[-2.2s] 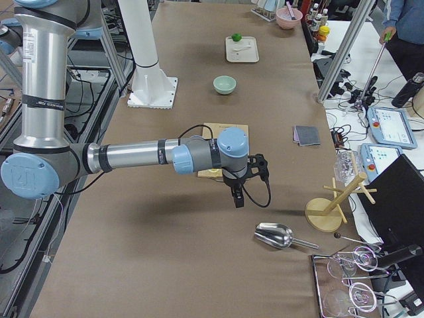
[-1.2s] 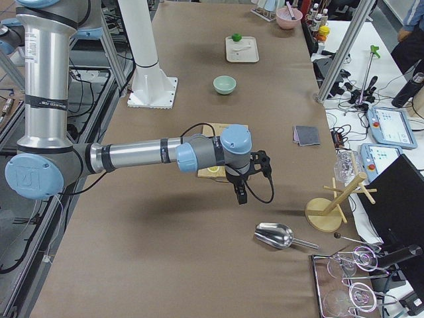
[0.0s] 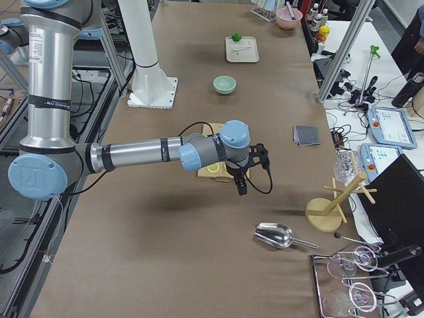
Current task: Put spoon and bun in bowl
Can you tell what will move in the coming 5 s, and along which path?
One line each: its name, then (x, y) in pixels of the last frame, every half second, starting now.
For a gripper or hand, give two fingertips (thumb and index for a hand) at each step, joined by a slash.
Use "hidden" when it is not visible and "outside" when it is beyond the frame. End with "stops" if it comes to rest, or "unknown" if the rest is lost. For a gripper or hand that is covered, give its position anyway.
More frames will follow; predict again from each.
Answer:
white bun: hidden hidden (232, 139) (232, 139) (232, 139) (233, 138) (236, 133) (238, 128) (240, 122) (243, 116) (241, 109)
hand on the right: (415, 48)/(418, 53) outside outside outside outside outside outside outside outside (408, 47)/(411, 52) (407, 40)/(409, 45)
robot's left gripper: outside outside (248, 3)/(245, 7) (250, 20)/(249, 26) (250, 33)/(249, 39) (250, 35)/(249, 42) (247, 38)/(246, 45) (246, 41)/(245, 47) (244, 43)/(243, 48) (244, 48)/(244, 49) (249, 54)/(249, 55)
robot's right gripper: (235, 171)/(241, 191) (234, 161)/(240, 181) (234, 136)/(239, 154) (234, 125)/(237, 141) (230, 129)/(233, 142) (232, 132)/(234, 142) (234, 131)/(235, 135) (240, 124)/(241, 127) (243, 118)/(243, 119) (243, 114)/(244, 116) (242, 107)/(242, 109)

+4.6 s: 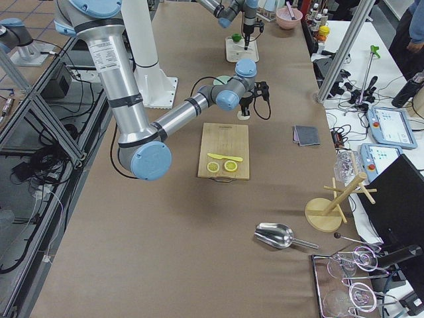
white bun: (243, 115) (241, 108) (239, 101) (234, 96) (228, 91) (223, 87) stops
white spoon: (242, 48) hidden hidden hidden hidden (233, 84) stops
metal reacher stick with green handle: (368, 76) (368, 76) (368, 76) (368, 76) (368, 76) (368, 76) (368, 76) (368, 76) (369, 71) (373, 63) (376, 54)
hand on the left: outside outside outside outside outside (380, 27)/(376, 29) (381, 31)/(377, 33) (382, 35)/(379, 37) (384, 33)/(380, 36) (387, 27)/(382, 31) (389, 21)/(383, 26)
hand on the right: (408, 47)/(411, 52) (407, 39)/(409, 44) (405, 31)/(407, 37) outside outside outside outside (394, 54)/(395, 58) stops
robot's left gripper: (245, 48)/(245, 49) (249, 56)/(249, 56) (238, 75)/(238, 75) (237, 75)/(236, 77) (250, 46)/(249, 49) (253, 39)/(251, 42) (253, 34)/(252, 37) (251, 16)/(249, 20) (246, 5)/(243, 9) outside/(237, 5) outside/(234, 1)
robot's right gripper: (243, 113)/(244, 115) (241, 107)/(242, 108) (239, 99)/(239, 101) (235, 91)/(235, 92) (226, 81)/(226, 83) (223, 76)/(223, 81) (230, 76)/(228, 89) (241, 103)/(243, 118) (246, 145)/(253, 163) (245, 183)/(254, 203) (245, 190)/(253, 211)

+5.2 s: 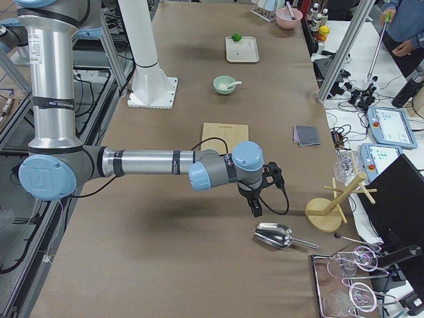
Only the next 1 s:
metal reacher stick with green handle: (378, 50) (374, 43) (370, 36)
hand on the left: (390, 18)/(384, 24) (390, 13)/(385, 16) (391, 8)/(386, 8)
hand on the right: (394, 50)/(396, 54) (385, 39)/(386, 44) (376, 28)/(376, 34)

